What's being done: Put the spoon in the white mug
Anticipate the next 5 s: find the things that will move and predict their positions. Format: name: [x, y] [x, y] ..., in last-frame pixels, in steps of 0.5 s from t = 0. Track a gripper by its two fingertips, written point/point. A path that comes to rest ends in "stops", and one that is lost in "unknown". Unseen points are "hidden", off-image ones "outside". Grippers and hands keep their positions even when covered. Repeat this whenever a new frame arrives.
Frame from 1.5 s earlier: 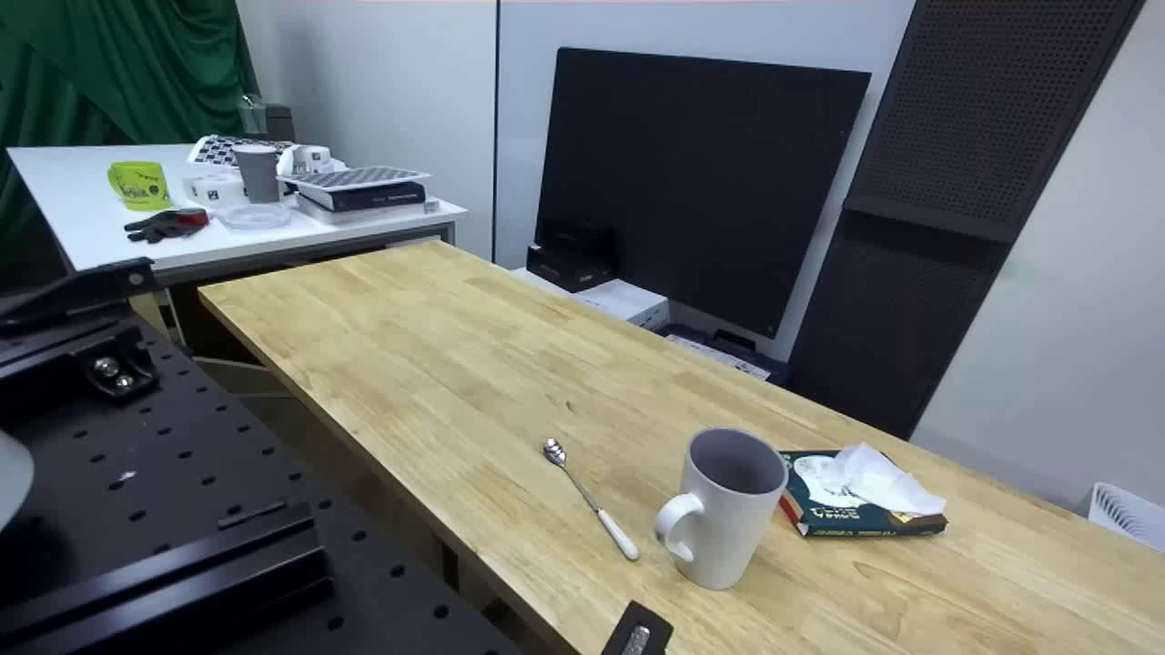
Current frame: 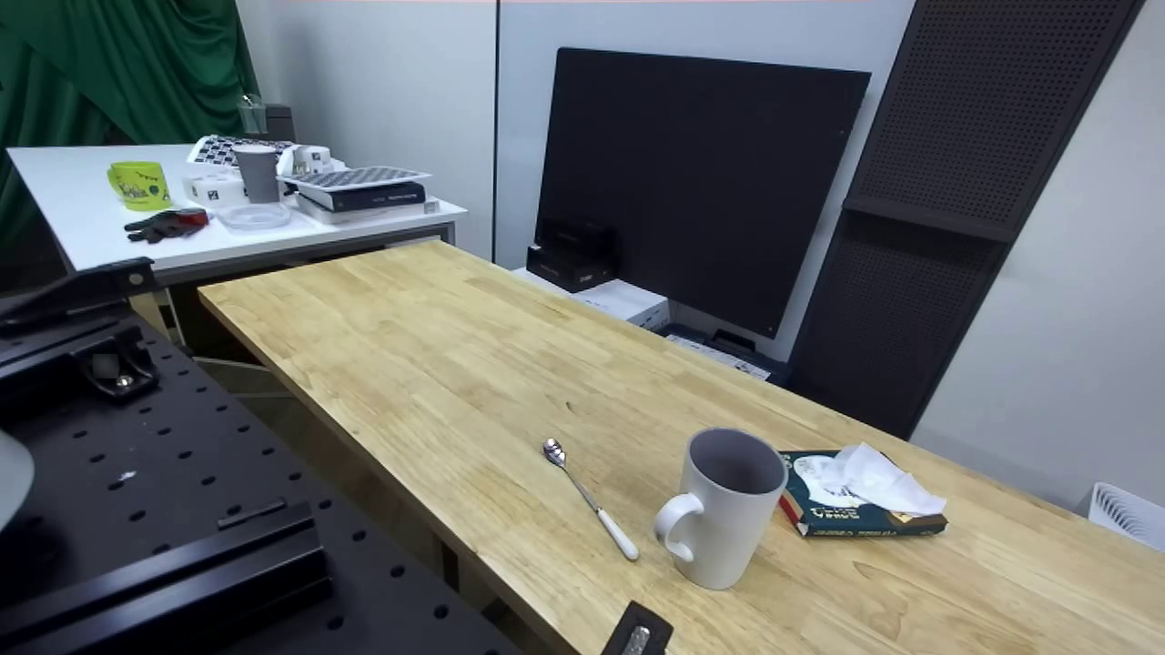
gripper: outside outside outside outside outside outside [712, 90]/[620, 101] [712, 185]/[630, 193] [714, 238]/[640, 245] [714, 269]/[646, 285] [689, 316]/[625, 336]

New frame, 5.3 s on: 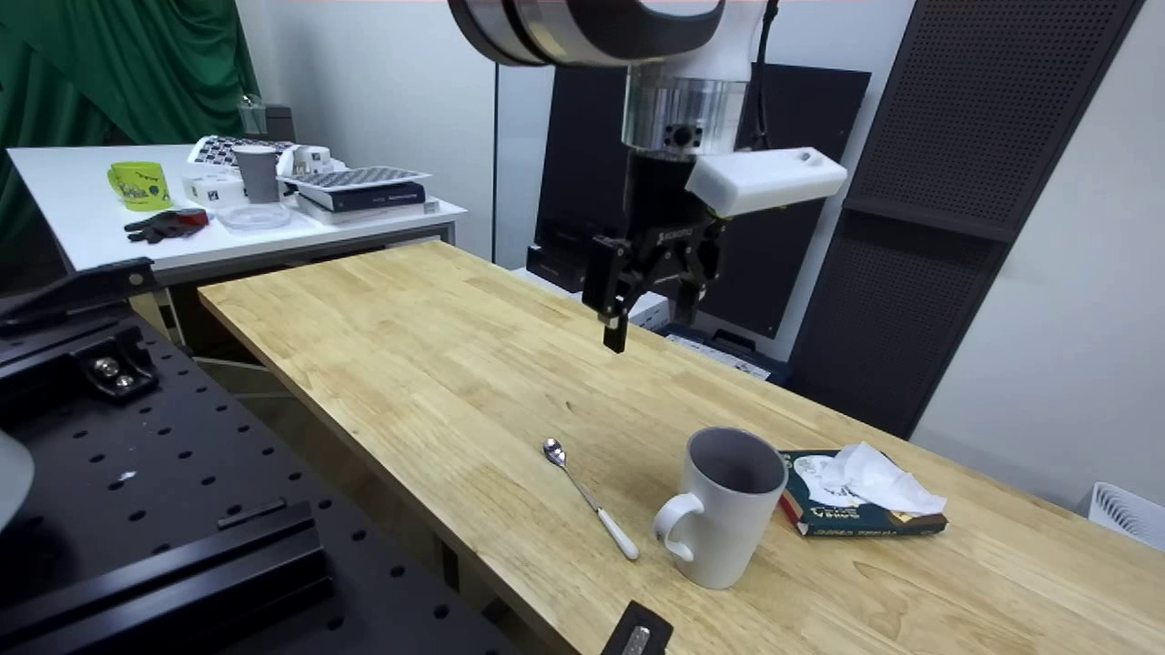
gripper: [683, 323]/[619, 347] [681, 327]/[615, 349] [678, 328]/[612, 351] [657, 375]/[587, 395] [654, 427]/[580, 448] [658, 447]/[588, 472] [670, 478]/[602, 509] [678, 490]/[609, 525] [679, 495]/[613, 533] [689, 493]/[622, 531] [689, 491]/[622, 530]

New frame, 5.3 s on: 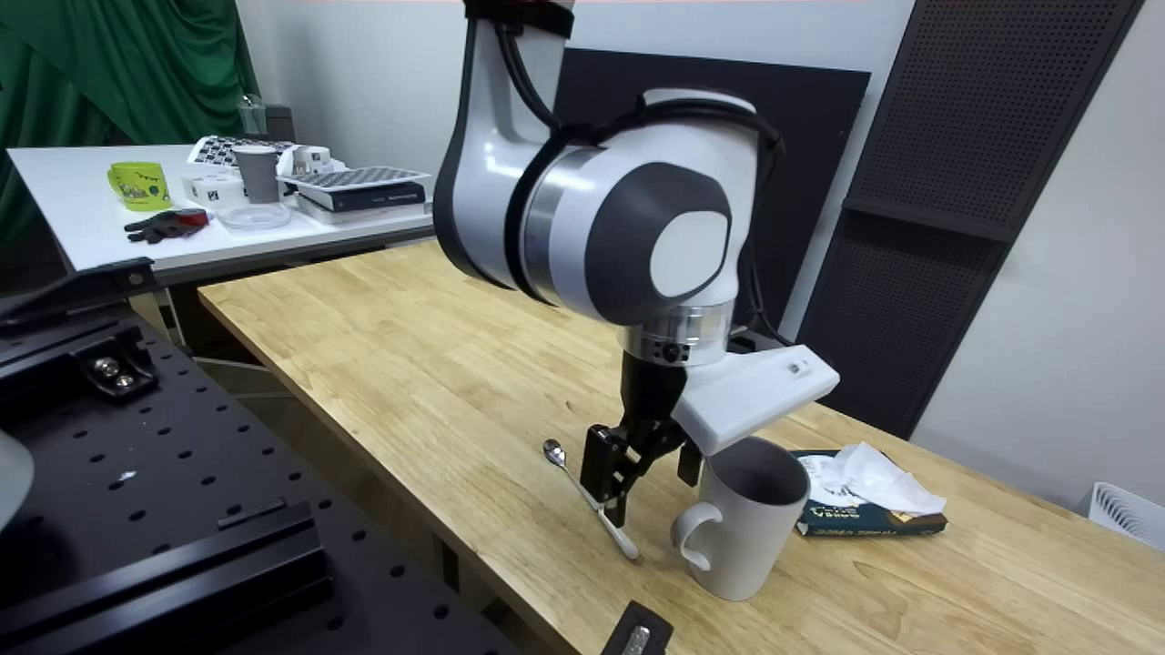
metal spoon with white handle: [593, 502] [593, 502] [593, 502] [593, 502] [593, 502] [596, 499] [602, 496] [609, 493] stops
gripper: [686, 481]/[619, 518] [662, 479]/[595, 513] [658, 492]/[591, 526] [656, 500]/[589, 534] [652, 510]/[589, 542] [642, 524]/[612, 539] [637, 529]/[622, 536] [633, 501]/[620, 508] [613, 469]/[601, 476] [641, 490]/[628, 497] [672, 512]/[650, 523]

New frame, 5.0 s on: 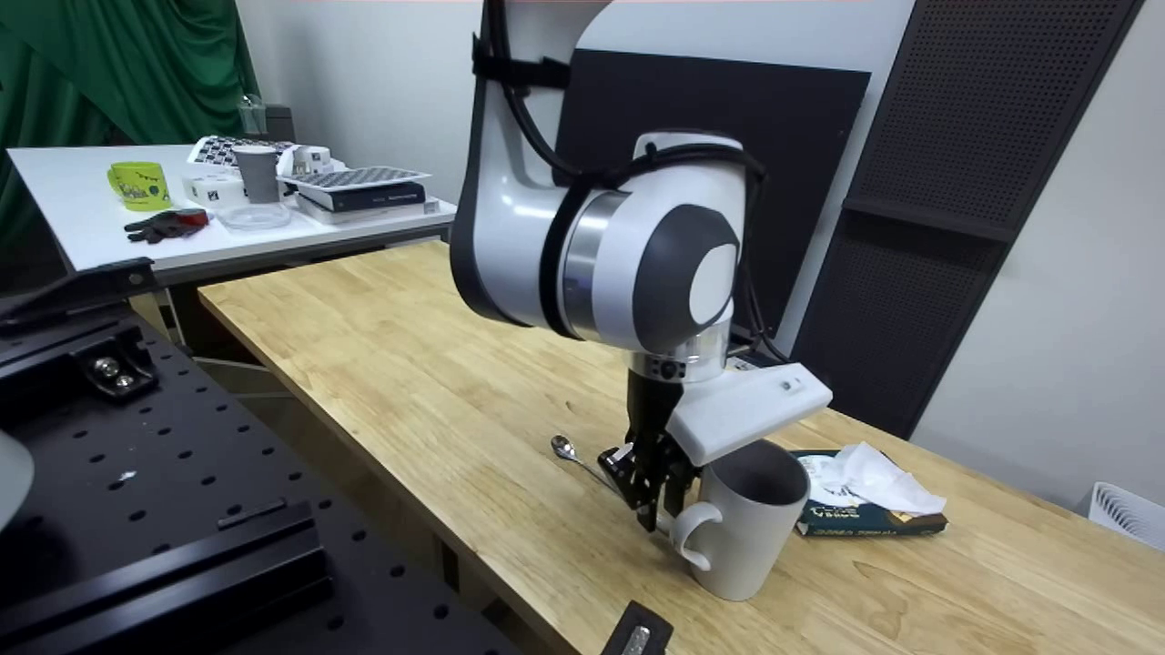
metal spoon with white handle: [615, 488] [615, 488] [615, 488] [615, 488] [614, 486] [613, 486] [612, 487] [609, 489] [599, 475] [595, 436] [599, 386]
gripper: [672, 512]/[650, 523] [678, 494]/[623, 521] [679, 492]/[613, 524] [666, 507]/[624, 528] [650, 517]/[643, 521] [655, 515]/[634, 525] [657, 510]/[615, 531] [642, 521]/[632, 526] [635, 510]/[625, 515] [630, 465]/[621, 470] [635, 410]/[626, 416]

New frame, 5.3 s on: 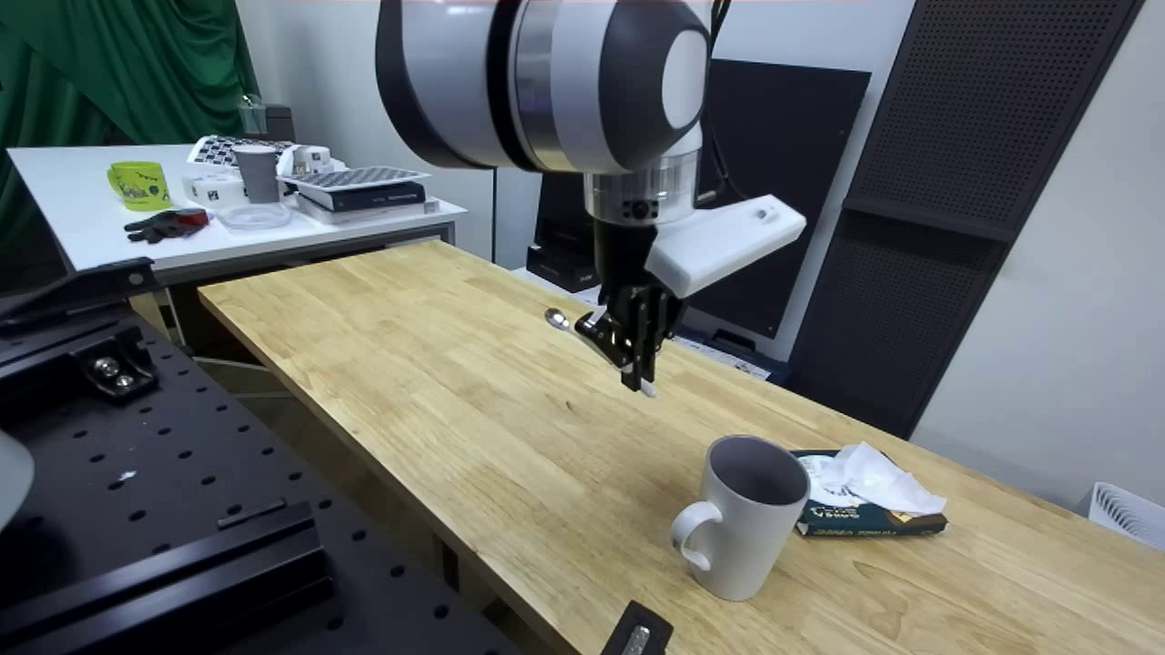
metal spoon with white handle: [601, 353] [673, 336] [772, 322] [797, 339] [815, 342] [853, 357] [872, 386] [875, 404] [853, 433] [829, 453] [806, 470]
gripper: [644, 377]/[634, 383] [730, 352]/[721, 360] [838, 324]/[832, 333] [859, 332]/[854, 342] [880, 322]/[877, 332] [923, 328]/[922, 338] [944, 354]/[944, 364] [948, 372]/[949, 382] [923, 404]/[924, 413] [904, 421]/[904, 430] [895, 426]/[896, 434]

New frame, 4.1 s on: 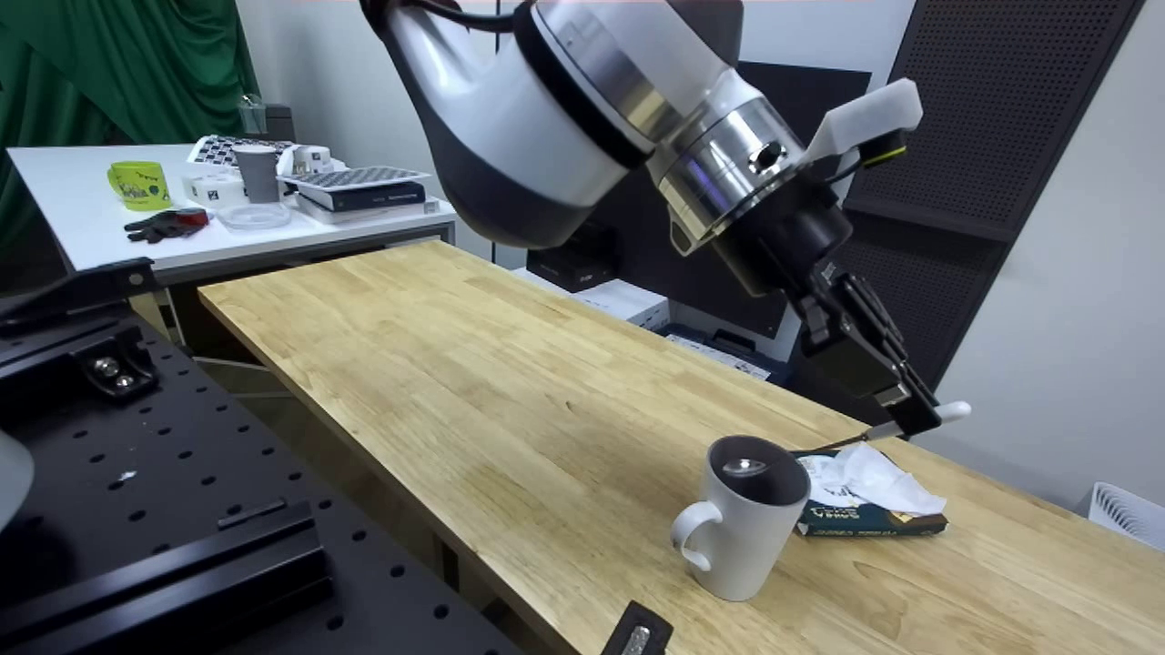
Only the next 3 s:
metal spoon with white handle: [846, 440] [823, 458] [799, 475] [777, 492] [772, 504] stops
gripper: [917, 410]/[917, 419] [900, 422]/[901, 431] [893, 428]/[893, 437] [884, 411]/[886, 446] [846, 387]/[828, 439] [790, 359]/[741, 404] [737, 347]/[658, 373]

